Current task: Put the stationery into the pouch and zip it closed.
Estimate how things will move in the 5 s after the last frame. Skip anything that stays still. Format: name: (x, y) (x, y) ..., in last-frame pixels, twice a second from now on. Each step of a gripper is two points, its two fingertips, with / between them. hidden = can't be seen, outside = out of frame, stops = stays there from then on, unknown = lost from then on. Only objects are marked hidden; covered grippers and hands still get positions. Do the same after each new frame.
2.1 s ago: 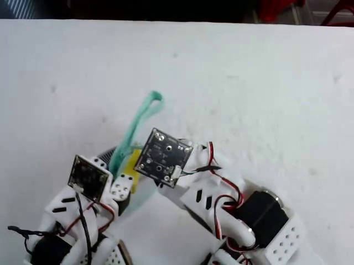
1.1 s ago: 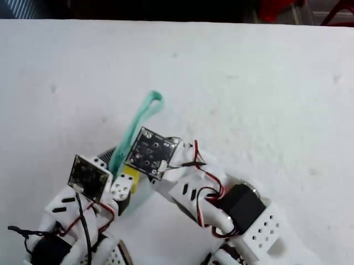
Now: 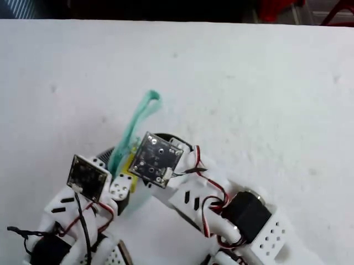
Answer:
clear zipper pouch with teal trim: (138, 156) (137, 156) (135, 157) (135, 158) (137, 158) (139, 158) (140, 157) (141, 156) (141, 156) (146, 154) (147, 153)
left gripper: (129, 144)/(134, 147) (128, 144)/(133, 146) (127, 146)/(131, 149) (127, 146)/(131, 149) (128, 146)/(133, 149) (130, 146)/(134, 148) (132, 146)/(136, 148) (133, 146)/(138, 148) (135, 147)/(141, 149) (138, 148)/(144, 150) (133, 147)/(151, 154)
right gripper: (136, 148)/(149, 134) (135, 148)/(147, 134) (133, 149)/(139, 142) (134, 148)/(137, 144) (134, 148)/(138, 143) (138, 145)/(142, 140) (148, 130)/(153, 125) (152, 115)/(156, 110) (145, 103)/(149, 98) (166, 91)/(170, 86) (169, 101)/(174, 96)

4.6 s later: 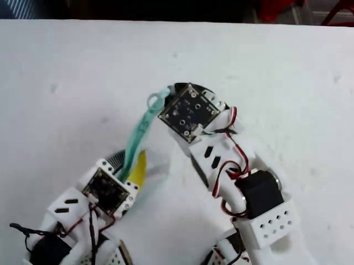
clear zipper pouch with teal trim: (147, 154) (147, 153) (146, 153) (143, 153) (147, 152) (151, 151) (154, 152) stops
left gripper: (138, 148)/(145, 150) (131, 147)/(153, 155) (125, 145)/(152, 156) (128, 145)/(134, 148) (136, 150)/(142, 153) (139, 151)/(145, 154) stops
right gripper: (170, 88)/(174, 83) (169, 104)/(174, 99) (168, 116)/(173, 111) (168, 109)/(172, 104) (172, 92)/(176, 87) (194, 82)/(199, 78) (216, 78)/(220, 74) stops

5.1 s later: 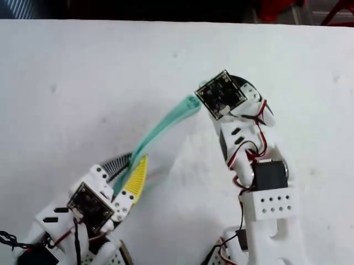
clear zipper pouch with teal trim: (154, 152) (154, 152) (152, 152) (149, 150) (148, 150) (147, 150) (147, 142) (150, 124) (121, 108) (152, 117) (167, 131)
left gripper: (141, 152)/(147, 155) (141, 152)/(147, 155) (138, 153)/(143, 156) (133, 151)/(139, 154) (132, 150)/(138, 153) (132, 150)/(138, 153) (122, 147)/(137, 151) (97, 141)/(135, 148) (68, 131)/(105, 125) (61, 129)/(99, 119) (76, 126)/(112, 122)
right gripper: (217, 79)/(221, 75) (216, 79)/(220, 75) (224, 71)/(228, 66) (221, 79)/(259, 75) (152, 107)/(197, 95) (134, 115)/(166, 103) (135, 107)/(154, 98) (138, 82)/(147, 79) (102, 68)/(109, 65) (184, 99)/(190, 97) (215, 120)/(222, 118)

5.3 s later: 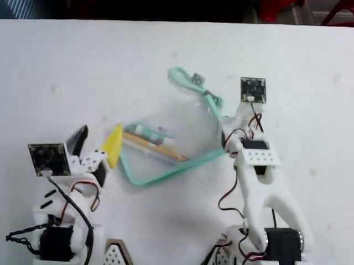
clear zipper pouch with teal trim: (171, 139) (171, 139) (171, 139) (172, 139) (178, 136) (185, 134) (185, 134) (186, 135) (190, 136) (185, 141) (177, 144)
left gripper: (87, 125)/(121, 124) (88, 121)/(100, 123) (95, 130)/(105, 131) (102, 137)/(110, 137) (119, 132)/(124, 132) (127, 121)/(131, 122) (114, 123)/(119, 123) (113, 125)/(117, 125) (131, 117)/(136, 117) (134, 115)/(138, 115) (127, 115)/(132, 115)
right gripper: (222, 130)/(230, 128) (232, 128)/(247, 126) (230, 127)/(244, 126) (229, 128)/(243, 127) (230, 125)/(242, 124) (232, 120)/(242, 119) (232, 115)/(240, 114) (233, 112)/(238, 110) (239, 113)/(243, 112) (235, 117)/(239, 116) (228, 118)/(232, 117)

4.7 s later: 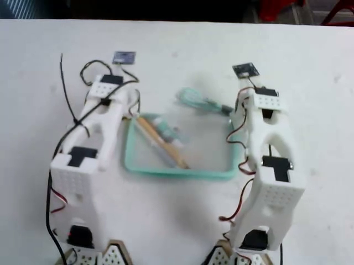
clear zipper pouch with teal trim: (181, 144) (175, 144) (173, 144) stops
left gripper: (131, 115)/(136, 115) (125, 114)/(129, 115) (110, 113)/(114, 113) (106, 113)/(110, 113) (99, 111)/(104, 111) (92, 108)/(96, 108) (84, 100)/(88, 100) (77, 99)/(80, 100) (74, 102)/(77, 102) stops
right gripper: (232, 119)/(236, 118) (225, 118)/(229, 116) (224, 117)/(228, 116) (223, 117)/(227, 116) (223, 116)/(232, 114) (224, 114)/(236, 111) (225, 112)/(238, 110) (225, 112)/(238, 110) (225, 111)/(238, 109) (222, 116)/(233, 113) (212, 120)/(218, 118)

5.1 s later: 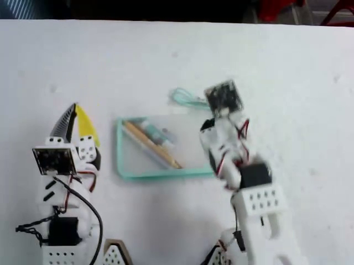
left gripper: (74, 103)/(77, 103) (74, 103)/(77, 103) (75, 103)/(77, 103) (81, 108)/(84, 109) (96, 136)/(99, 136) (103, 162)/(106, 163) (103, 173)/(106, 173) stops
right gripper: (209, 120)/(214, 119) (210, 124)/(213, 123) (209, 123)/(212, 121) (208, 128)/(212, 127) (208, 145)/(211, 144) (209, 172)/(212, 171) (210, 186)/(213, 185) stops

